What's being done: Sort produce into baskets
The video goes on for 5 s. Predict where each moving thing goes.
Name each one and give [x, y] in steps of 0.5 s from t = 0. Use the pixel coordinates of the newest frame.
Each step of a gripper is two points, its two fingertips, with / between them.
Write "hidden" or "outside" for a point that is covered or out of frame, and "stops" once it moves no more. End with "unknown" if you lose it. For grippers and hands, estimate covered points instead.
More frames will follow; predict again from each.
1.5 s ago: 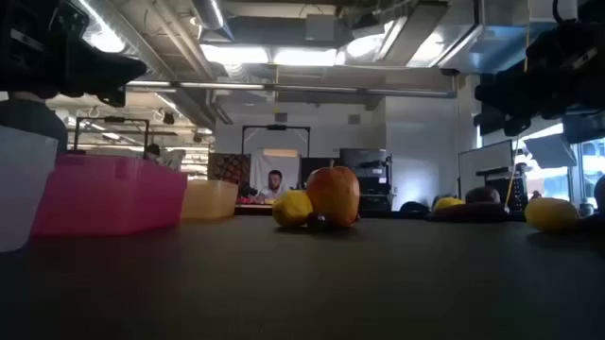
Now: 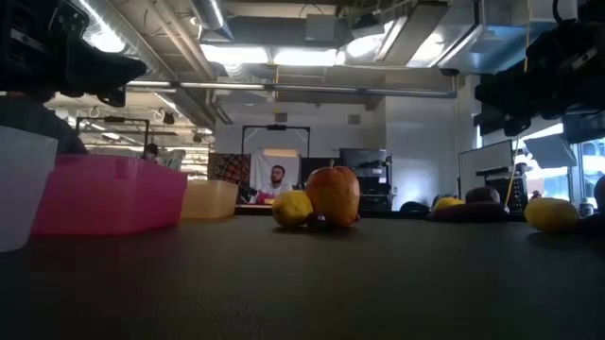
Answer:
left gripper: [147, 66]/[147, 70] [150, 55]/[150, 60] [153, 45]/[153, 50] [158, 37]/[159, 42] [175, 40]/[175, 44] [208, 39]/[207, 44] [253, 35]/[250, 42] [290, 34]/[285, 43] [299, 41]/[285, 57] [315, 67]/[298, 86] [339, 109]/[321, 122]
right gripper: [475, 90]/[475, 95] [474, 89]/[474, 94] [473, 88]/[473, 93] [471, 86]/[471, 92] [464, 83]/[465, 88] [462, 78]/[463, 83] [462, 73]/[463, 78] [462, 69]/[463, 74] [462, 71]/[463, 75] stops

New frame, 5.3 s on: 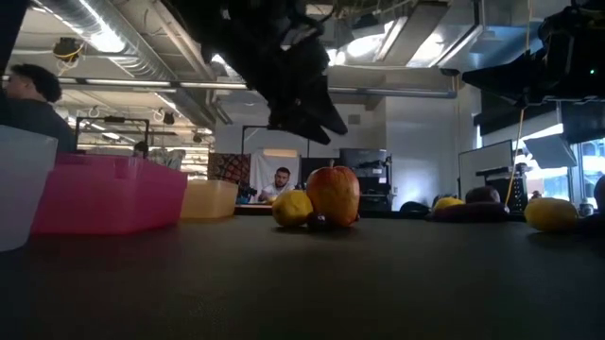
left gripper: [346, 133]/[329, 144] [346, 154]/[330, 161] [346, 175]/[332, 179] [341, 173]/[328, 177] [341, 173]/[327, 177] [343, 175]/[328, 179] [344, 177]/[329, 181] [348, 176]/[332, 181] [350, 179]/[333, 184] [350, 183]/[333, 186] [349, 186]/[332, 188]

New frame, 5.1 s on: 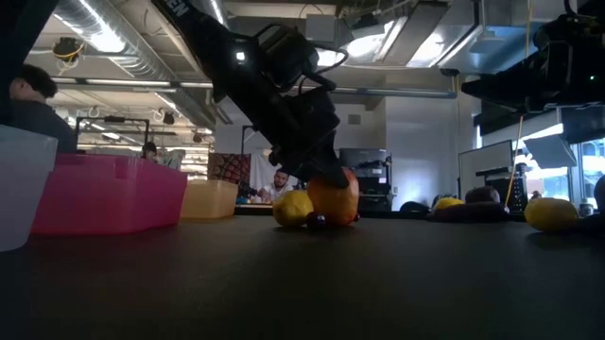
red-yellow apple: [333, 196] [325, 180] [287, 121] [256, 137] [225, 153] [215, 178] [214, 185] [211, 193] stops
left gripper: [348, 187]/[331, 189] [338, 170]/[317, 173] [302, 108]/[274, 115] [270, 127]/[242, 131] [239, 147]/[211, 147] [230, 175]/[203, 171] [230, 182]/[202, 178] [231, 183]/[201, 178] [232, 183]/[200, 178] [250, 160]/[220, 160] [274, 131]/[246, 137]

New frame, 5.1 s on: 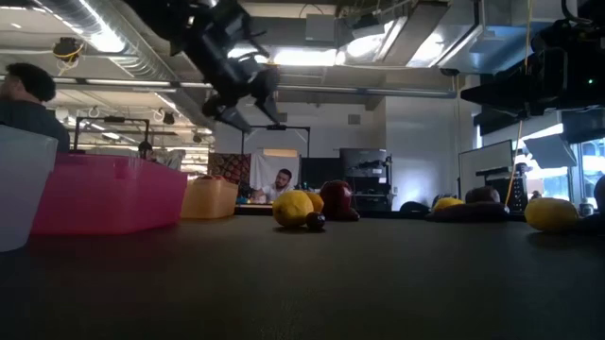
yellow lemon: [293, 209] [293, 209] [293, 209] [293, 209] [293, 209] [283, 198] [236, 144] [189, 90] [90, 115] hidden hidden
left gripper: [279, 125]/[251, 132] [308, 99]/[281, 121] [323, 126]/[292, 149] [317, 190]/[280, 199] [311, 209]/[276, 218] [295, 199]/[272, 204] [247, 143]/[223, 148] [199, 87]/[174, 92] [101, 122]/[78, 119] [69, 178]/[51, 173] [71, 193]/[44, 189]

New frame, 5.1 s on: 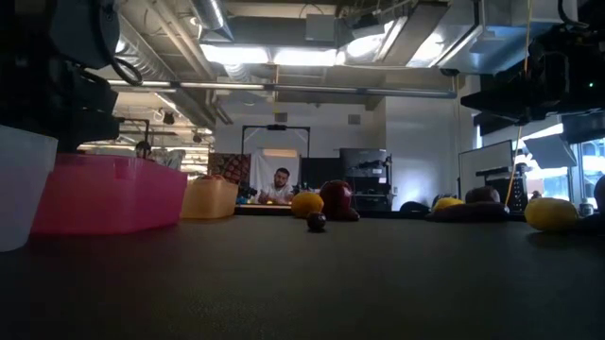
left gripper: [72, 196]/[43, 192] [81, 198]/[34, 192] [90, 163]/[49, 157] [171, 144]/[136, 146] [252, 125]/[223, 135] [310, 119]/[286, 131] [317, 144]/[301, 148] [314, 175]/[301, 175] [313, 184]/[301, 183] [314, 178]/[303, 178] [315, 176]/[303, 177]

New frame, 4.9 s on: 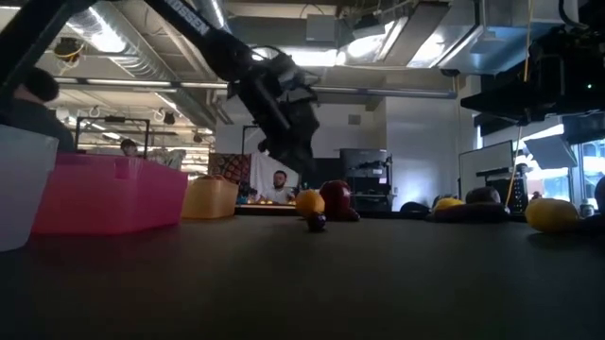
small orange citrus fruit: [310, 204] [307, 205] [306, 200] [307, 175] [308, 150] [266, 128] [196, 108] [154, 95] hidden hidden hidden
left gripper: [315, 174]/[304, 175] [314, 186]/[298, 187] [314, 192]/[293, 193] [313, 172]/[294, 174] [312, 152]/[295, 154] [269, 133]/[253, 134] [196, 115]/[182, 113] [141, 117]/[125, 113] [111, 150]/[88, 146] [81, 183]/[51, 178] [62, 203]/[28, 197]

